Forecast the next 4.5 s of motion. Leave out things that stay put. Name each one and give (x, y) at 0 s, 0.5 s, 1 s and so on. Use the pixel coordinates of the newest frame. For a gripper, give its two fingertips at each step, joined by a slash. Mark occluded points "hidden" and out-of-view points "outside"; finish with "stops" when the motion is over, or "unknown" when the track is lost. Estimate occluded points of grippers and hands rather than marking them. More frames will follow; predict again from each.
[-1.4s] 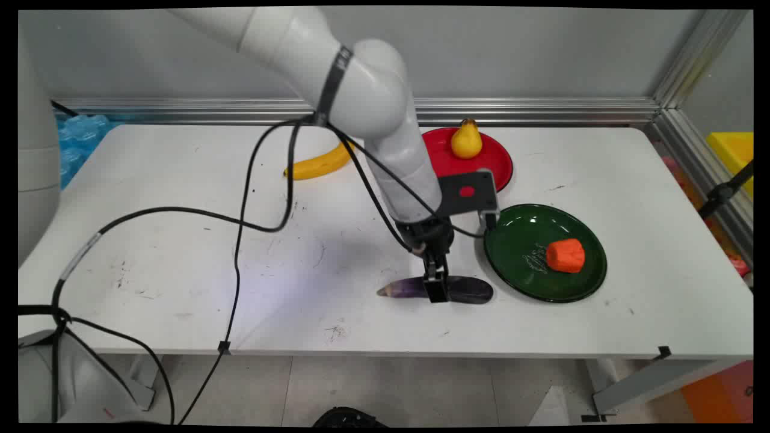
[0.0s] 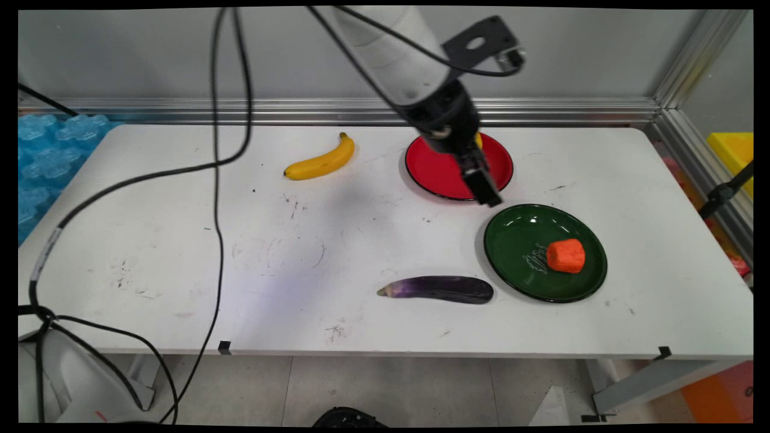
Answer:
orange carrot piece: (565, 255) (565, 255) (565, 255) (565, 254) (565, 250) (565, 235) (550, 208) (507, 209) (463, 210) (434, 210)
robot gripper: (494, 204)/(488, 196) (548, 224)/(541, 213) (575, 253)/(567, 239) (578, 265)/(569, 248) (576, 267)/(567, 245) (576, 252)/(567, 231) (560, 224)/(552, 205) (513, 225)/(508, 205) (466, 226)/(463, 205) (434, 227)/(433, 206)

